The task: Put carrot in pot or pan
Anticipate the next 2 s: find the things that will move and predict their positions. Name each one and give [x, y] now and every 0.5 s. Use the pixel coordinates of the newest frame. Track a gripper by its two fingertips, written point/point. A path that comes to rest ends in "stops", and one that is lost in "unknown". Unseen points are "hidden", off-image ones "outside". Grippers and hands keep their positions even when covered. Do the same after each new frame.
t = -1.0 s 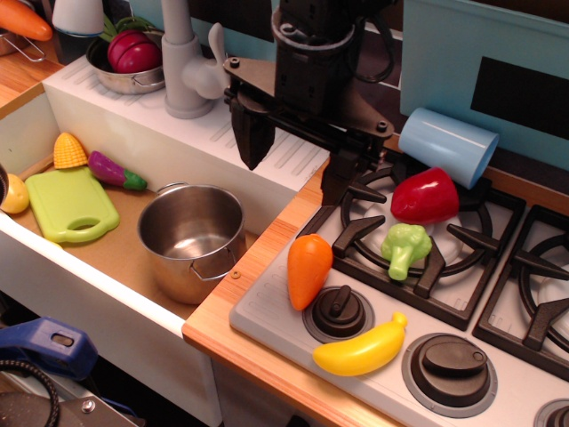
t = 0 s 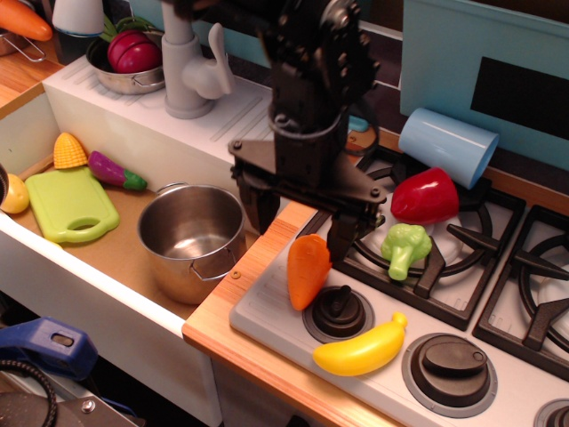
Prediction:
orange toy carrot: [309, 269] [305, 269] [298, 270] [225, 211] [183, 171]
black robot gripper: [261, 232]/[336, 260] [268, 249]/[331, 271] [276, 262]/[324, 278] [208, 203]/[247, 224] [175, 161]/[209, 185]

